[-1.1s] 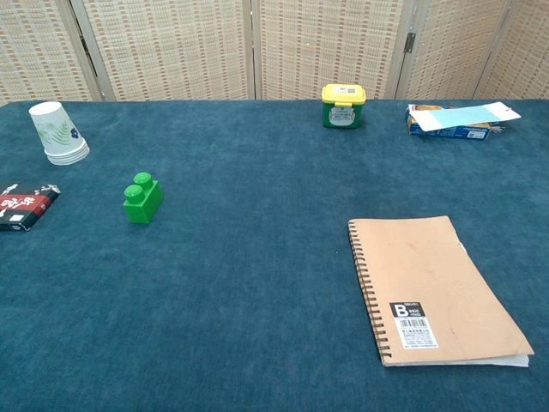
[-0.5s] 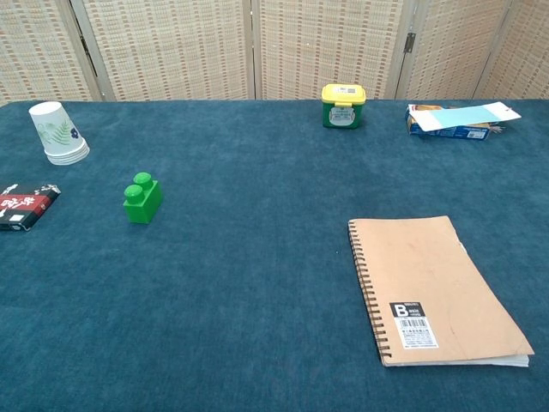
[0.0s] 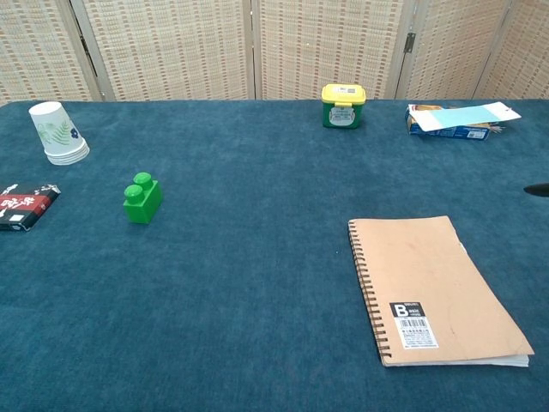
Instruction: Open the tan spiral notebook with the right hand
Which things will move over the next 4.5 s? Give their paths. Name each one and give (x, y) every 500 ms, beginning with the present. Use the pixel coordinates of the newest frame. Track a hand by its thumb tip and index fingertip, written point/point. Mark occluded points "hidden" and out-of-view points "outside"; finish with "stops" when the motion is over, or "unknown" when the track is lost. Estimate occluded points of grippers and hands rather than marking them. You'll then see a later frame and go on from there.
tan spiral notebook: (431, 291) (431, 291) (431, 291) (431, 291) (431, 290) (433, 285) (429, 278) (394, 284) (371, 294) (371, 294)
black and silver robot hand: outside (547, 344)/(516, 296) (543, 348)/(505, 300) (520, 342)/(486, 298) (515, 337)/(478, 289) (506, 321)/(464, 274) (471, 290)/(413, 225) (386, 260)/(319, 159) (366, 238)/(314, 129) outside

